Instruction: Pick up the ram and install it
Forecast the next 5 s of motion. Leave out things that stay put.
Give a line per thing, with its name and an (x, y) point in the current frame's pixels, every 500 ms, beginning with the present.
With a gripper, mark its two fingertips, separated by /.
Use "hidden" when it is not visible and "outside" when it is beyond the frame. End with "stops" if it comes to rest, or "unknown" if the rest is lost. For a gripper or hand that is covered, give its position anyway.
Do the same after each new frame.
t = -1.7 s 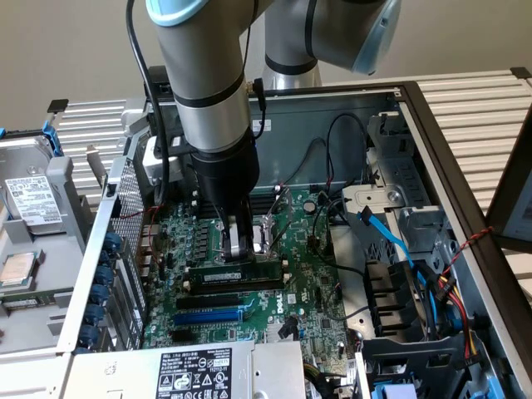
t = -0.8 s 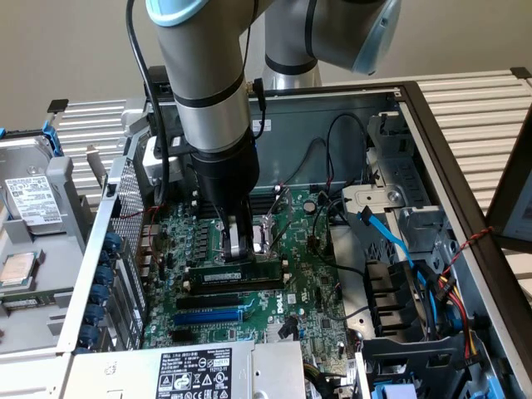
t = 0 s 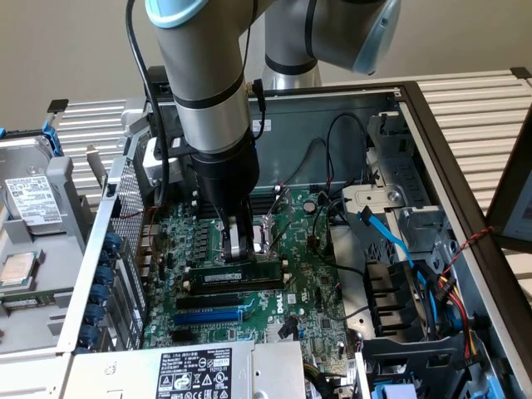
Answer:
black robot gripper: (248, 270)/(247, 265) (248, 270)/(247, 265) (248, 271)/(247, 265) (248, 271)/(247, 265) (249, 276)/(247, 262) (249, 276)/(247, 262) (249, 271)/(248, 258) stops

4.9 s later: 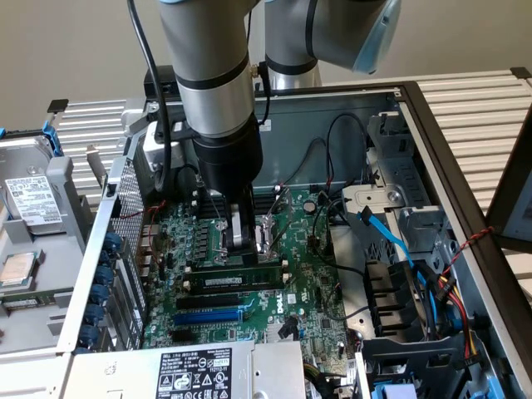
black robot gripper: (250, 265)/(249, 257) (249, 264)/(248, 259) (249, 265)/(248, 260) (255, 266)/(254, 261) (257, 268)/(256, 263) (257, 269)/(257, 264) (258, 271)/(257, 266) (250, 270)/(249, 265) (242, 268)/(241, 263) (234, 267)/(233, 262) (227, 269)/(226, 264)

